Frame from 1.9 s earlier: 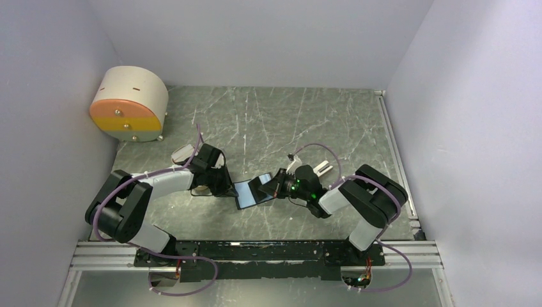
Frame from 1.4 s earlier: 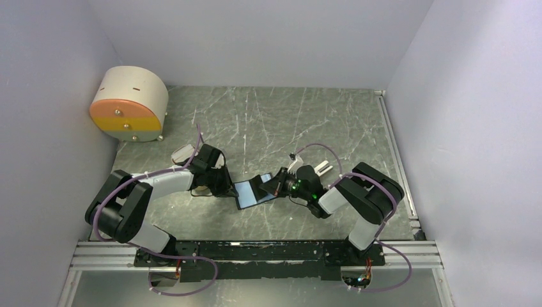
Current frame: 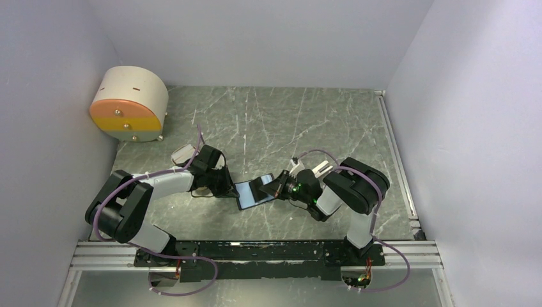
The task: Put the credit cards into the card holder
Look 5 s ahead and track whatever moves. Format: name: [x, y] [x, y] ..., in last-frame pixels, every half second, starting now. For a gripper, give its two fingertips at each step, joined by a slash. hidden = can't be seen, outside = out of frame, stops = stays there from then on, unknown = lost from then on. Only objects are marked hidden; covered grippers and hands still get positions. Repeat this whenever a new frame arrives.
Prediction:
black credit card: [258, 189] [259, 189] [258, 191] [256, 192] [256, 193] [253, 194] [252, 195] stops
robot's right gripper: [261, 187]/[261, 187] [263, 188]/[263, 188] [259, 190]/[259, 190] [253, 187]/[259, 189] [255, 187]/[262, 188] [252, 189]/[257, 189] [255, 189]/[262, 189] [252, 191]/[256, 191] stops

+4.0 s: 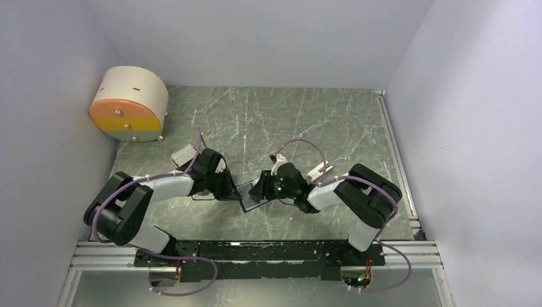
robot's left gripper: [242, 198]/[242, 198] [240, 194]/[242, 193] [230, 190]/[234, 187] [196, 164]/[205, 159] [156, 162]/[177, 148] [150, 165]/[171, 150] [144, 166]/[164, 151] [144, 167]/[164, 152] [145, 168]/[166, 153] stops
robot's right gripper: [249, 192]/[254, 191] [250, 193]/[256, 192] [249, 188]/[256, 186] [225, 159]/[231, 154] [208, 159]/[211, 144] [194, 168]/[191, 153] [194, 167]/[189, 152] [192, 164]/[189, 153] stops

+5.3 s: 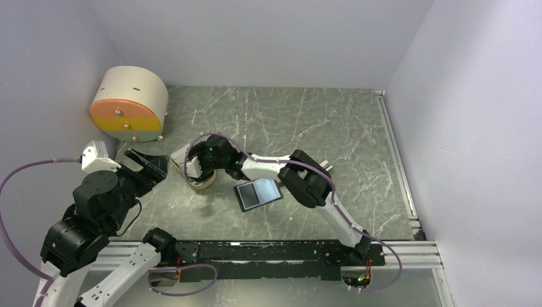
robot's left gripper: [147, 170]/[167, 155] [146, 170]/[165, 156] [145, 171]/[164, 156] [145, 171]/[164, 156] [145, 171]/[164, 156] [145, 171]/[164, 157] [146, 172]/[164, 158] [155, 169]/[176, 154] [156, 163]/[176, 148] stops
robot's right gripper: [192, 165]/[187, 150] [190, 163]/[185, 149] [189, 165]/[184, 154] [187, 162]/[185, 156] [186, 160]/[185, 157] [186, 159]/[186, 158] [189, 163]/[186, 155] [186, 141]/[192, 132] [199, 153]/[205, 148] [201, 161]/[206, 157] [200, 157]/[204, 155]

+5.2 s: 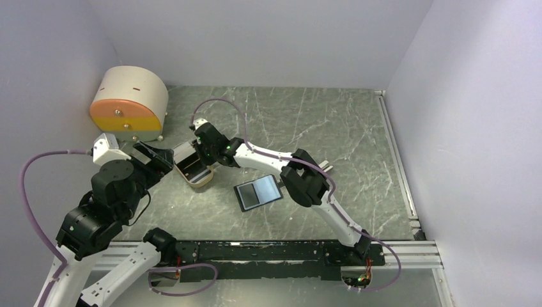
beige oval tray of cards: [194, 166] [194, 166] [212, 162] [230, 157] [246, 153] stops
robot's left gripper: [152, 164]/[171, 149] [153, 164]/[171, 150] [153, 164]/[171, 150] [154, 166]/[173, 152] [167, 168]/[186, 155] [183, 175]/[202, 164] [186, 179]/[205, 167] [200, 183]/[216, 172] [216, 148]/[223, 141] [225, 140]/[232, 134] [231, 137]/[237, 131]
robot's right gripper: [202, 159]/[205, 157] [205, 159]/[206, 159] [210, 157]/[211, 157] [233, 152]/[234, 152] [261, 151]/[262, 151] [256, 139]/[267, 138] [252, 155]/[258, 141] [250, 160]/[249, 143] [253, 159]/[251, 143] [251, 164]/[247, 148] [250, 167]/[245, 151]

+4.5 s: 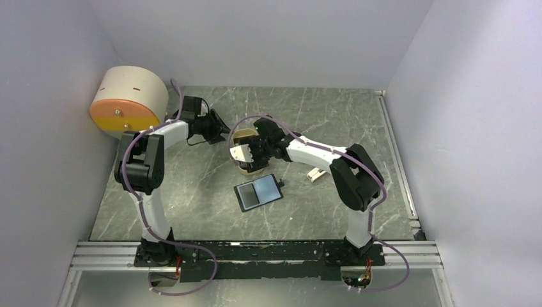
robot's left gripper: [226, 139]/[233, 133] [231, 137]/[237, 131] [234, 139]/[240, 134] [235, 138]/[242, 131] [233, 132]/[242, 123] [229, 131]/[237, 122] [224, 127]/[233, 118] [223, 128]/[232, 119] [222, 131]/[232, 122] [220, 136]/[227, 129] [233, 165]/[237, 162]
robot's right gripper: [251, 164]/[246, 149] [250, 166]/[245, 150] [248, 152]/[246, 139] [246, 146]/[245, 134] [245, 143]/[245, 132] [245, 141]/[244, 133] [245, 139]/[244, 135] [245, 137]/[245, 135] [246, 137]/[246, 137] [249, 136]/[249, 136] [261, 134]/[261, 134]

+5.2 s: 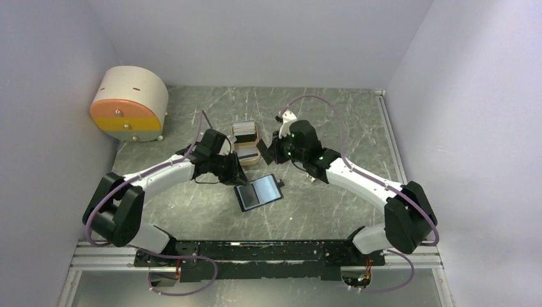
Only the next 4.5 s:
black credit card: [265, 152] [271, 167] [276, 182] [276, 183] [276, 185] [278, 184] [281, 183] [281, 180] [273, 172] [271, 165]
robot's left gripper: [247, 183]/[249, 182] [248, 197]/[248, 197] [248, 196]/[249, 196] [248, 196]/[249, 195] [246, 195]/[248, 194] [246, 195]/[247, 194] [246, 195]/[247, 194] [245, 194]/[248, 193] [251, 175]/[256, 170] [260, 169]/[262, 166]
robot's right gripper: [267, 151]/[267, 151] [278, 173]/[278, 173] [279, 181]/[279, 181] [274, 187]/[274, 187] [278, 184]/[278, 184] [283, 182]/[283, 182] [282, 184]/[282, 184] [283, 181]/[283, 181] [277, 169]/[277, 169] [273, 166]/[273, 166]

